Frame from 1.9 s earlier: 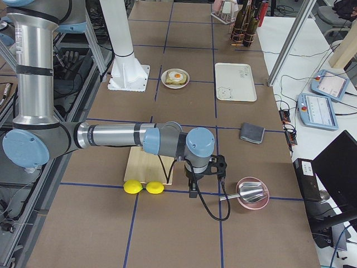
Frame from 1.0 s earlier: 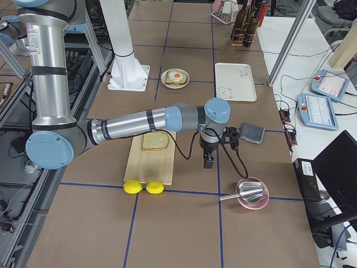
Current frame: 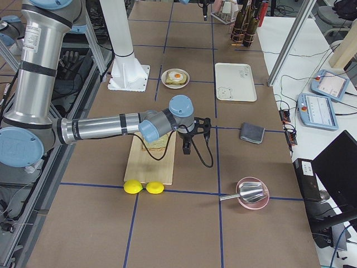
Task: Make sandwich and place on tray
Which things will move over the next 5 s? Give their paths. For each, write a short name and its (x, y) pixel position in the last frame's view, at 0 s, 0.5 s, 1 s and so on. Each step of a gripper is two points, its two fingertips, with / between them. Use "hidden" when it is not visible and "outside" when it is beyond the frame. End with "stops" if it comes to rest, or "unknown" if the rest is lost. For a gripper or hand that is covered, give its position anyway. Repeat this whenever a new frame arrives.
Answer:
robot's left gripper: (206, 18)/(205, 21) (202, 26)/(202, 29) (199, 33)/(200, 36) (195, 39)/(195, 41) (192, 42)/(193, 45) stops
robot's right gripper: (190, 134)/(189, 151) (184, 130)/(182, 146) (174, 128)/(171, 143) (164, 133)/(162, 148) (160, 140)/(157, 155) (157, 141)/(155, 153) (156, 144)/(155, 151) (155, 145)/(154, 151) (155, 145)/(154, 151) (154, 147)/(153, 152) (153, 149)/(153, 150)

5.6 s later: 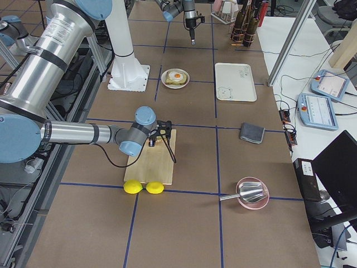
plain bread slice: (155, 133) (170, 111) (184, 89) (185, 73) (183, 67) (181, 71) (179, 74) stops
robot's left gripper: (192, 42)/(193, 45) (193, 43)/(193, 46) (190, 47)/(191, 49) (189, 49)/(190, 51) (189, 50)/(190, 52) (189, 51)/(190, 53) (186, 54)/(187, 57) (180, 63)/(180, 65) (176, 68)/(176, 70) (175, 71)/(175, 71) (175, 71)/(175, 71)
robot's right gripper: (155, 138)/(155, 139) (164, 122)/(164, 123) (183, 96)/(183, 97) (187, 70)/(187, 71) (179, 71)/(179, 71) (177, 75)/(177, 76) (180, 71)/(179, 78) (189, 67)/(187, 79) (193, 68)/(190, 80) (193, 68)/(191, 81) (194, 72)/(192, 85)

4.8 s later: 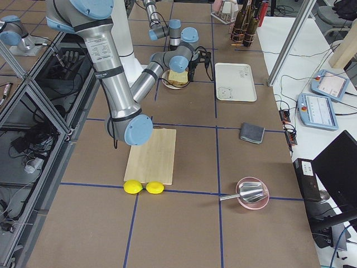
plain bread slice: (177, 77) (178, 77) (192, 76) (208, 75) (218, 75) (228, 75) (238, 75) stops
round white plate: (175, 79) (176, 79) (190, 79) (206, 80) (216, 80) (226, 79) (236, 79) stops
bread slice with fried egg: (176, 78) (177, 79) (191, 79) (206, 79) (216, 79) (226, 79) (235, 79) stops
robot's left gripper: (175, 71)/(175, 72) (176, 71)/(176, 71) (185, 66)/(185, 66) (201, 71)/(201, 71) (219, 71)/(219, 71) (225, 72)/(225, 72) (225, 73)/(226, 73) (223, 69)/(227, 71) (217, 54)/(222, 56) (211, 32)/(213, 35) (215, 7)/(213, 14)
robot's right gripper: (194, 69)/(192, 81) (194, 83)/(193, 95) (188, 100)/(189, 113) (183, 112)/(185, 125) (182, 115)/(184, 129) (183, 115)/(184, 129) (183, 115)/(185, 129) (183, 114)/(185, 128) (183, 117)/(185, 131) (183, 129)/(184, 144) (183, 152)/(185, 169)

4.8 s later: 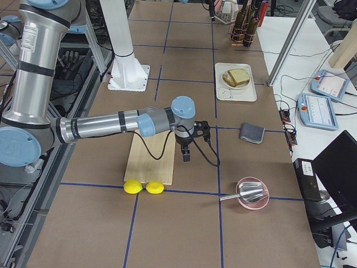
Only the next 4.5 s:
robot's left gripper: (214, 15)/(213, 21) outside/(210, 4) outside outside outside stops
robot's right gripper: (183, 143)/(186, 159) (181, 159)/(183, 177) (182, 156)/(183, 174) (185, 156)/(186, 174) (184, 162)/(183, 181) (184, 165)/(183, 184) stops

